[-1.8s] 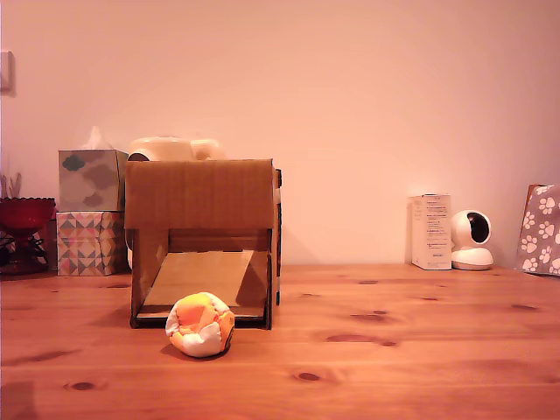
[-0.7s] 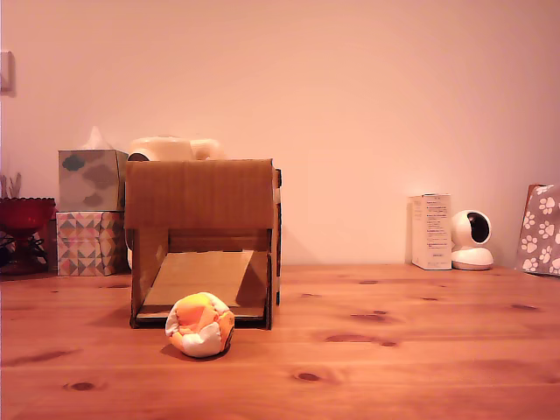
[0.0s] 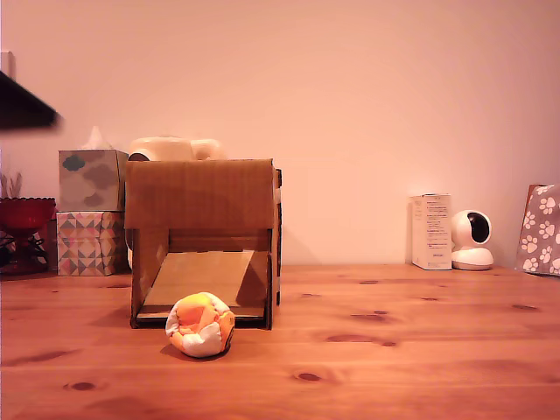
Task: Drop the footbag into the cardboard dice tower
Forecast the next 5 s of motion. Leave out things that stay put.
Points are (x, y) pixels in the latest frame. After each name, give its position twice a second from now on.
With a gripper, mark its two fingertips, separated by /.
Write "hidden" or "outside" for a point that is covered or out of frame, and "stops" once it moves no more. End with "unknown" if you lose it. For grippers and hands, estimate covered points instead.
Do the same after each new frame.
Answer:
orange, yellow and white footbag: (200, 325) (200, 325) (200, 325) (200, 325) (200, 325) (193, 291) (189, 211) (186, 122) (202, 114) (201, 228) (173, 317)
gripper: (54, 115)/(55, 115) (140, 219)/(140, 219) (157, 260)/(173, 254) (170, 286)/(221, 283) (197, 322)/(244, 325) (202, 318)/(218, 319) (189, 149)/(202, 145) (191, 82)/(205, 78) (216, 128)/(229, 125) (214, 133)/(239, 128) (206, 136)/(232, 125)

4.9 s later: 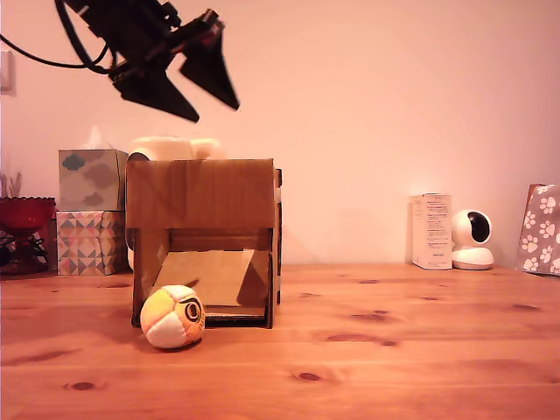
orange, yellow and white footbag: (173, 317) (173, 317) (173, 317) (173, 317) (173, 317) (173, 317) (173, 317) (173, 317) (173, 317) (171, 314) (167, 298)
gripper: (205, 120)/(243, 108) (211, 122)/(214, 120) (152, 160)/(153, 159) (88, 187)/(88, 187) (86, 191)/(86, 190) (121, 238)/(121, 238) (138, 255)/(173, 242) (133, 247)/(180, 232) (140, 300)/(188, 297) (163, 315)/(200, 314) (174, 297)/(184, 296)

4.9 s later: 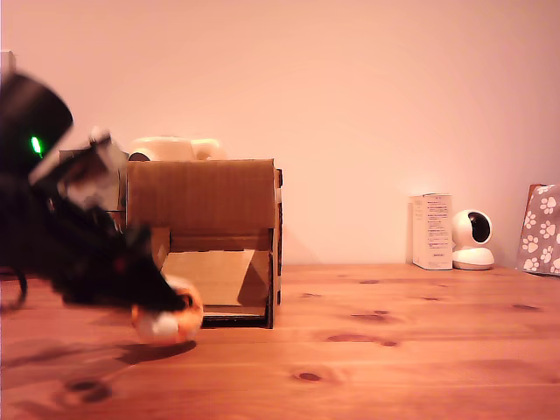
orange, yellow and white footbag: (168, 311) (163, 189) (157, 66) (197, 82) (213, 129) (181, 287) (174, 318) stops
gripper: (174, 308)/(184, 306) (157, 208)/(166, 204) (163, 64)/(172, 59) (217, 101)/(225, 98) (219, 129)/(229, 125) (195, 142)/(233, 129) (197, 91)/(200, 89) (172, 118)/(172, 118) (110, 176)/(111, 175) (106, 234)/(107, 234) (134, 244)/(154, 234)

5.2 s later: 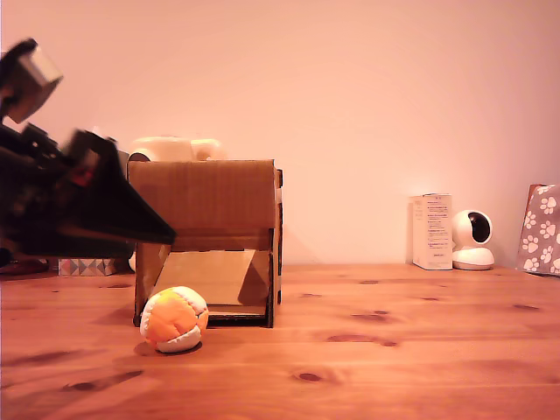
orange, yellow and white footbag: (174, 318) (174, 318) (174, 318) (175, 314) (169, 250) (156, 148) (163, 79) (204, 86) (203, 129) (196, 302) (196, 308)
gripper: (135, 250)/(173, 234) (141, 274)/(186, 263) (156, 308)/(201, 305) (181, 329)/(201, 328) (178, 280)/(190, 276) (161, 152)/(172, 146) (172, 80)/(184, 74) (210, 98)/(221, 93) (209, 140)/(224, 135) (194, 135)/(229, 119) (213, 111)/(215, 110)

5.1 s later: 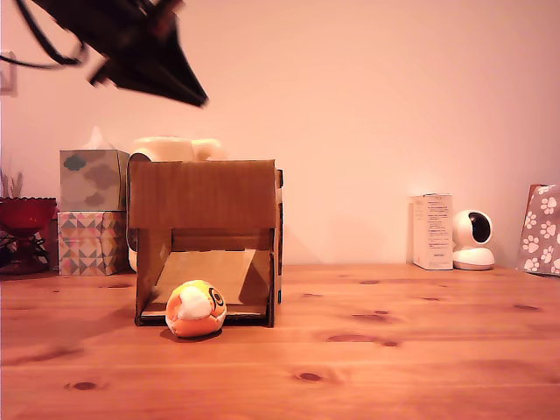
orange, yellow and white footbag: (196, 309) (196, 309) (196, 309) (196, 309) (196, 309) (196, 309) (196, 309) (195, 305) (186, 246) (183, 129) (206, 93)
gripper: (208, 102)/(209, 101) (166, 116)/(166, 116) (114, 195)/(115, 194) (148, 236)/(149, 236) (178, 260)/(181, 259) (161, 283)/(206, 282) (180, 304)/(223, 305) (198, 310)/(206, 310) (192, 243)/(198, 241) (187, 119)/(192, 116) (206, 45)/(212, 43)

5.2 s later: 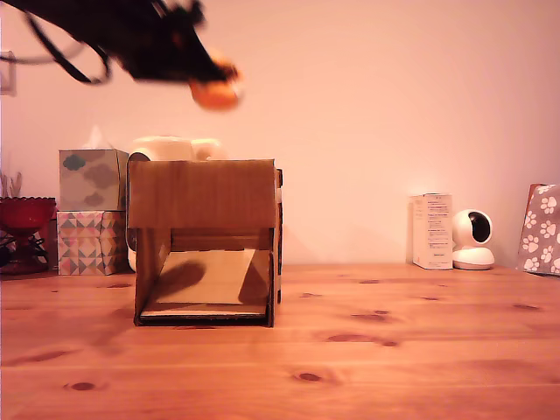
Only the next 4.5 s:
orange, yellow and white footbag: (216, 82) (211, 123) (155, 317) (147, 318) (139, 320) stops
gripper: (219, 85)/(225, 84) (216, 124)/(222, 123) (199, 111)/(232, 101) (195, 113)/(197, 112) (166, 128)/(166, 128) (119, 156)/(120, 155) (95, 202)/(96, 202) (115, 240)/(126, 236) (118, 268)/(172, 251) (124, 325)/(181, 312)

